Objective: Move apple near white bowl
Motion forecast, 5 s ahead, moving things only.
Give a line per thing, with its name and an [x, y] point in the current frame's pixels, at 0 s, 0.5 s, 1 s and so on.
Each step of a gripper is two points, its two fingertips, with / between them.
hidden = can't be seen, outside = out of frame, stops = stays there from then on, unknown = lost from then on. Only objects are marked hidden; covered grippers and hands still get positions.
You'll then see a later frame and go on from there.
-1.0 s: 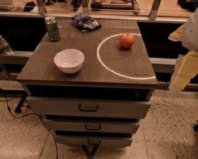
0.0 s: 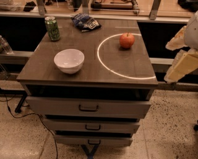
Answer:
robot gripper: [167, 81]/[167, 47] [172, 87]/[172, 34] [160, 77]/[166, 34] [147, 67]/[158, 33] [142, 61]/[156, 30] [136, 56]/[152, 27] [127, 49]/[145, 25] [119, 49]/[137, 28] [115, 46]/[128, 32] [117, 43]/[125, 32] [120, 41]/[128, 29]

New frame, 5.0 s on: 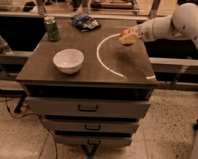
red apple: [127, 38] [131, 37] [129, 40] [118, 47] [107, 55] [101, 58] [97, 59] [95, 60] stops
robot gripper: [120, 41]/[128, 29] [123, 41]/[131, 27] [122, 44]/[130, 30] [112, 52]/[117, 37] [101, 60]/[105, 45] [95, 64]/[98, 48] [91, 65]/[94, 50] [89, 66]/[92, 49] [88, 67]/[94, 48] [97, 67]/[106, 36] [114, 50]/[128, 16]

